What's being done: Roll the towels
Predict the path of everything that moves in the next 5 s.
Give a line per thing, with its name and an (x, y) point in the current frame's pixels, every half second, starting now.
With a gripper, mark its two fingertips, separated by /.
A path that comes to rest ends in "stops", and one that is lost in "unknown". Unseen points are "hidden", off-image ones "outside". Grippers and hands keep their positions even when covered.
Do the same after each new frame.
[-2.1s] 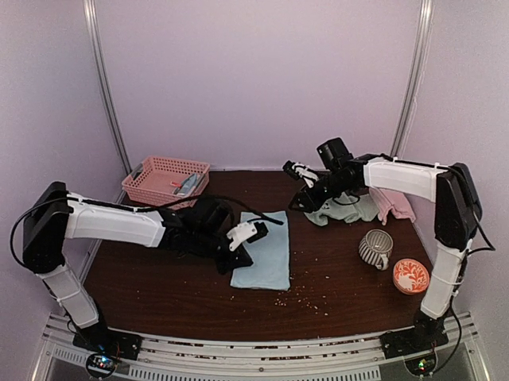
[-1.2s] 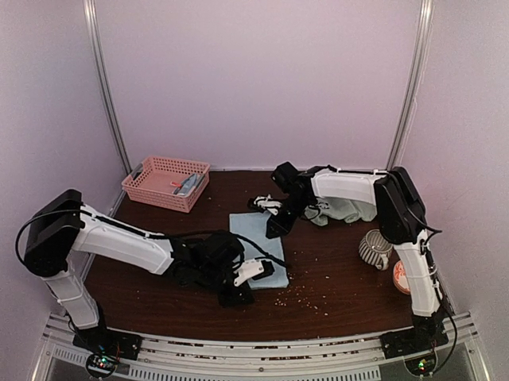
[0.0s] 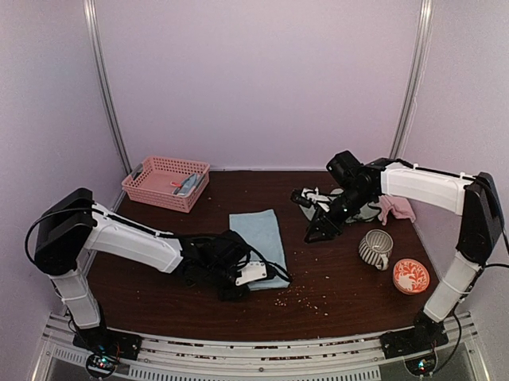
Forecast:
light blue towel: (258, 250) (262, 255) (266, 260) (267, 263) (268, 266) stops
robot's left gripper: (247, 283)/(248, 291) (256, 293)/(257, 294) (263, 298)/(264, 298) (263, 301)/(263, 301) (261, 302)/(261, 302) (255, 304)/(256, 304) (246, 292)/(249, 293) (244, 261)/(249, 274) (270, 290)/(270, 302) (275, 290)/(274, 305) (274, 296)/(273, 310)
robot's right gripper: (306, 241)/(308, 232) (322, 285)/(321, 273) (299, 295)/(296, 279) (289, 301)/(286, 290) (285, 299)/(284, 297) (284, 306)/(284, 306) (285, 304)/(285, 304) stops

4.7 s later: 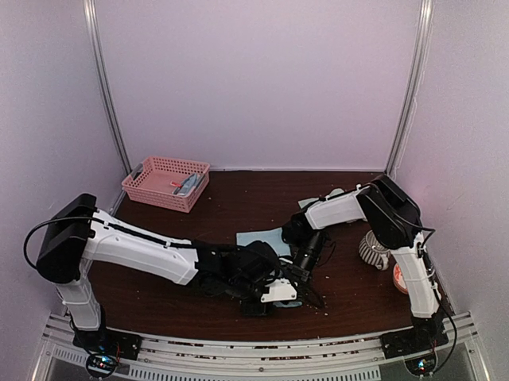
robot's left gripper: (277, 294)/(276, 309) (273, 296)/(271, 310) (275, 301)/(275, 303) (276, 297)/(276, 298) (277, 298)/(277, 298) (278, 297)/(278, 298) (276, 297)/(277, 299) (240, 281)/(244, 287) (260, 257)/(264, 275) (262, 288)/(261, 305) (269, 294)/(268, 311)
robot's right gripper: (286, 303)/(286, 303) (286, 303)/(286, 303) (292, 294)/(293, 293) (327, 219)/(328, 214) (331, 278)/(330, 268) (295, 301)/(292, 288) (286, 296)/(286, 293) (289, 303)/(288, 302) (285, 298)/(286, 298) stops

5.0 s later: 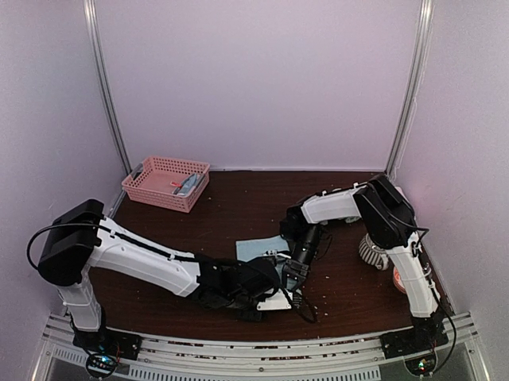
robot's left gripper: (269, 293)/(267, 311) (269, 299)/(268, 304) (272, 299)/(272, 301) (275, 296)/(276, 297) (275, 300)/(275, 301) (275, 300)/(275, 301) (258, 279)/(264, 286) (236, 237)/(247, 255) (267, 290)/(267, 309) (267, 295)/(267, 302) (268, 298)/(268, 302)
robot's right gripper: (286, 299)/(286, 299) (287, 300)/(287, 300) (297, 263)/(296, 259) (328, 225)/(324, 217) (304, 301)/(300, 288) (287, 306)/(283, 294) (279, 305)/(278, 301) (279, 300)/(279, 299) (279, 301)/(280, 300) (280, 298)/(281, 296) (272, 272)/(273, 269)

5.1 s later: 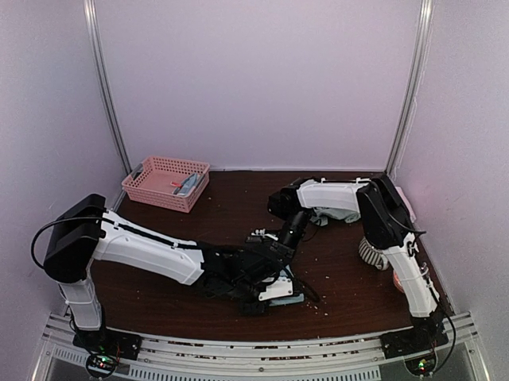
robot's left gripper: (268, 299)/(268, 303) (268, 302)/(269, 306) (268, 297)/(268, 300) (272, 296)/(272, 297) (272, 297)/(272, 297) (271, 295)/(272, 297) (236, 231)/(245, 241) (262, 243)/(269, 265) (266, 277)/(267, 297) (269, 285)/(269, 300) (273, 290)/(273, 296)
robot's right gripper: (271, 277)/(273, 275) (272, 274)/(275, 271) (289, 219)/(293, 213) (327, 227)/(324, 210) (292, 296)/(288, 279) (285, 297)/(283, 292) (280, 298)/(279, 294) (277, 294)/(277, 293) (277, 295)/(278, 294) (277, 295)/(278, 294) (284, 277)/(285, 272)

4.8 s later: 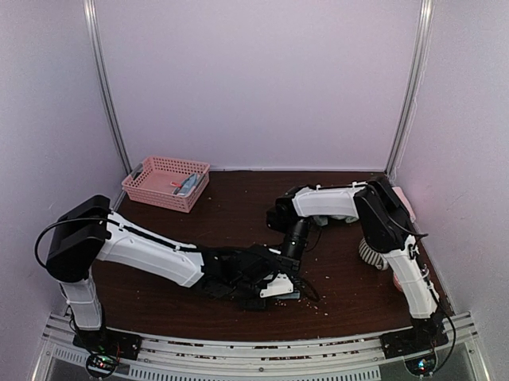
light blue towel: (268, 278) (276, 282) (285, 279) (286, 278) (285, 279) (282, 278) (278, 276) (277, 278) (278, 282) (279, 284) (286, 279)
robot's left gripper: (271, 289)/(271, 296) (277, 295)/(278, 301) (291, 290)/(292, 293) (290, 290)/(291, 290) (289, 291)/(290, 291) (288, 291)/(290, 291) (247, 242)/(256, 250) (272, 256)/(276, 279) (280, 279)/(279, 295) (281, 287)/(281, 293) (288, 281)/(289, 284)
robot's right gripper: (279, 292)/(281, 290) (293, 259)/(295, 255) (318, 196)/(323, 192) (323, 228)/(320, 208) (309, 300)/(305, 280) (299, 293)/(298, 287) (291, 291)/(290, 287) (290, 292)/(290, 291) (290, 293)/(290, 292) (296, 272)/(295, 266) (321, 193)/(323, 177)

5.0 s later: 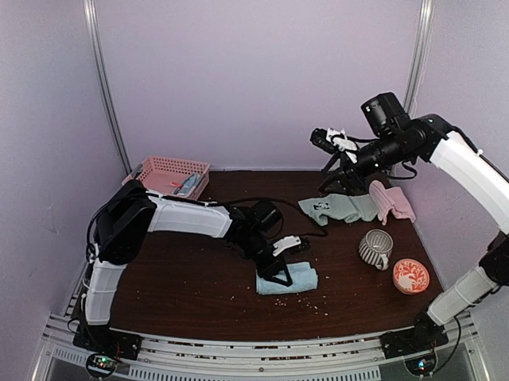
light blue towel: (286, 279) (285, 280) (283, 280) (276, 280) (269, 279) (267, 278) (268, 284) (270, 287) (272, 284) (267, 274) (258, 259)
robot's left gripper: (288, 281)/(289, 284) (285, 281)/(286, 282) (284, 283)/(285, 284) (271, 279)/(275, 283) (234, 244)/(240, 254) (266, 266)/(270, 289) (272, 272)/(272, 296) (272, 279)/(271, 298) (277, 285)/(277, 291) (269, 268)/(271, 274) (262, 253)/(264, 259)
robot's right gripper: (320, 190)/(322, 175) (312, 278)/(306, 261) (299, 292)/(296, 273) (290, 286)/(289, 279) (283, 283)/(282, 277) (282, 283)/(281, 279) (282, 289)/(282, 287) (283, 291)/(283, 289) (292, 285)/(291, 278) (318, 230)/(325, 213) (324, 234)/(333, 218)

